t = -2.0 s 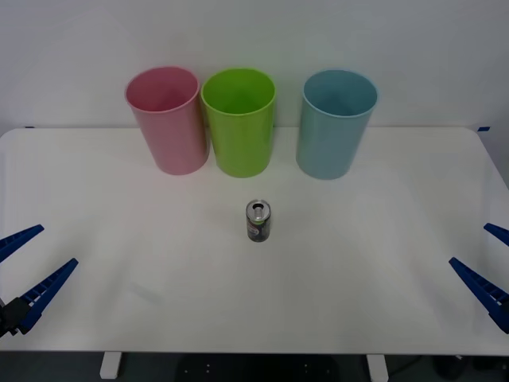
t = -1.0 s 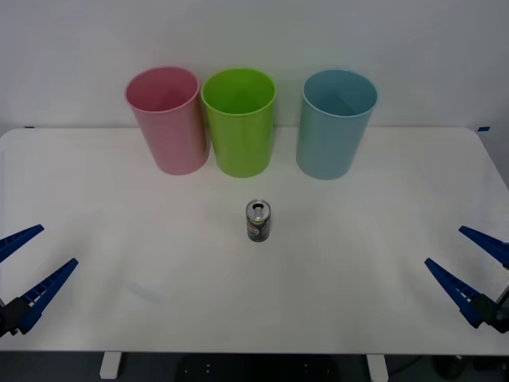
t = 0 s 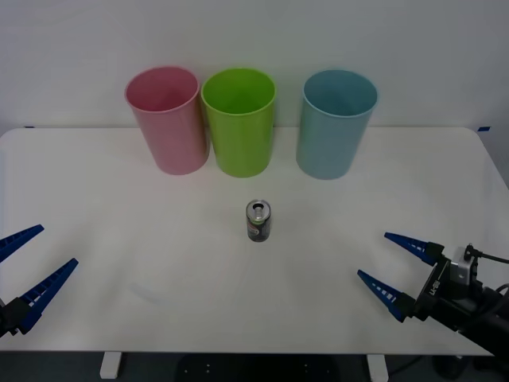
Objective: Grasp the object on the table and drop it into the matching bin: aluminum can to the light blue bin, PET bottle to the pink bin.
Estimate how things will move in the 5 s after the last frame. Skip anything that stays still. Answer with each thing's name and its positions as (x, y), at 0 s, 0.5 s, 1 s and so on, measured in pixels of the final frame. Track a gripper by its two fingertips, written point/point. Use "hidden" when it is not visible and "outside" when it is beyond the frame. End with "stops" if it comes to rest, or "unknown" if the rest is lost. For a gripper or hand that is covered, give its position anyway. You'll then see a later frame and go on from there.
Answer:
black aluminum soda can: (258, 220) (258, 220) (258, 220) (258, 220) (258, 220) (258, 220) (258, 220) (261, 219) (266, 216) (278, 207) (295, 190)
robot's right gripper: (364, 270)/(388, 236) (332, 267)/(357, 233) (300, 263)/(327, 230) (276, 254)/(305, 223) (259, 242)/(290, 213) (245, 233)/(277, 205) (235, 225)/(267, 200) (243, 220)/(264, 204) (256, 211)/(258, 209) (267, 202)/(270, 200) (284, 184)/(286, 182)

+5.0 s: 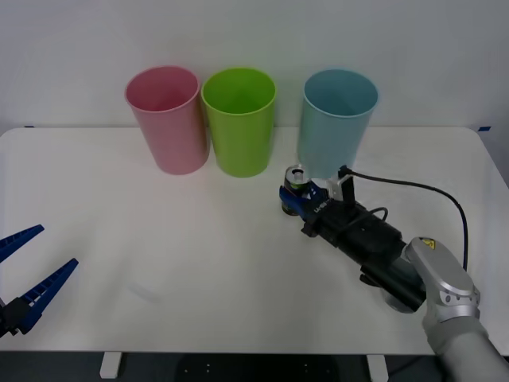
black aluminum soda can: (295, 190) (313, 160) (325, 124) (342, 86) (348, 62) (351, 46) hidden hidden hidden hidden hidden
robot's right gripper: (284, 184)/(286, 182) (300, 152)/(302, 150) (308, 115)/(311, 113) (324, 75)/(327, 74) (334, 46)/(337, 44) (338, 38)/(341, 37) (340, 40)/(344, 39) (322, 46)/(359, 35) (314, 49)/(353, 37) (313, 77)/(352, 59) (319, 128)/(357, 104)

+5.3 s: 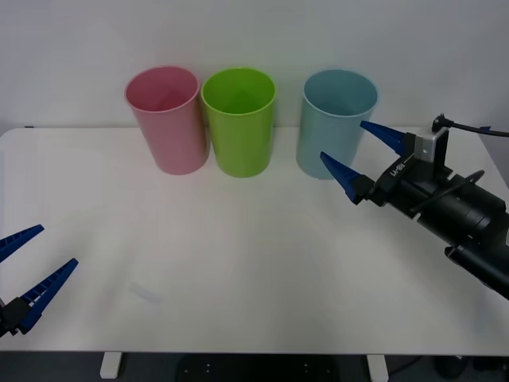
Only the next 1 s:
robot's right gripper: (325, 154)/(361, 126) (334, 217)/(366, 176) (354, 268)/(379, 220)

